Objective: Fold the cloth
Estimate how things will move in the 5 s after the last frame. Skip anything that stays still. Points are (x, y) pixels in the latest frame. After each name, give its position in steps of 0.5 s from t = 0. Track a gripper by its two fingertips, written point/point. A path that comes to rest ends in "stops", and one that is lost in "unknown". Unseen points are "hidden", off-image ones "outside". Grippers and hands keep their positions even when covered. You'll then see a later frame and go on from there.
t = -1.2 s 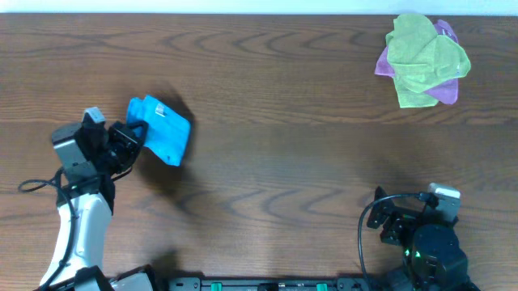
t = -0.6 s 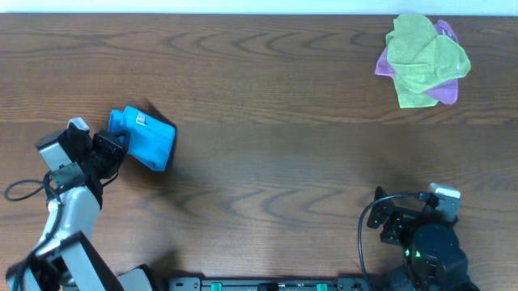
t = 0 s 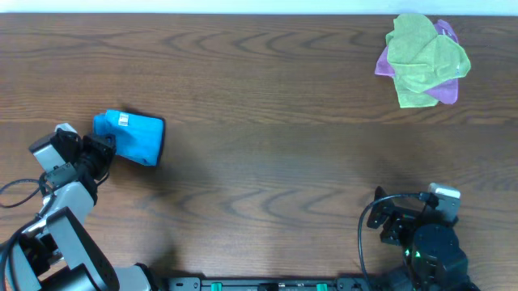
robot's left gripper: (110, 136)/(111, 136) (100, 151)/(111, 123) (89, 172)/(99, 141) (95, 142)/(113, 118) (138, 103)/(168, 97) (126, 95)/(165, 95) (114, 155)/(160, 157) (130, 185)/(171, 186) (143, 189)/(183, 193) stops
robot's right gripper: (378, 188)/(423, 199) (378, 188)/(423, 199) (378, 188)/(423, 199) (378, 188)/(423, 199) (378, 188)/(423, 199) (378, 188)/(423, 199) (378, 188)/(423, 199) (378, 188)/(423, 199) (378, 188)/(423, 199) (378, 188)/(423, 199) (387, 193)/(433, 206)

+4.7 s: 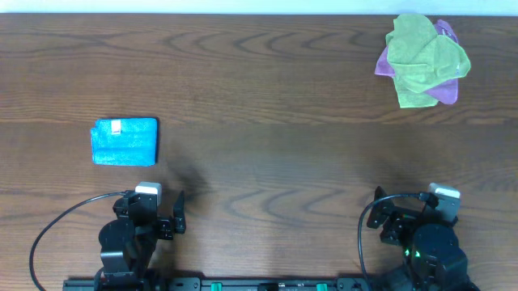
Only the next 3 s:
robot's right gripper: (378, 188)/(423, 199) (378, 200)/(423, 207) (355, 203)/(397, 200) stops

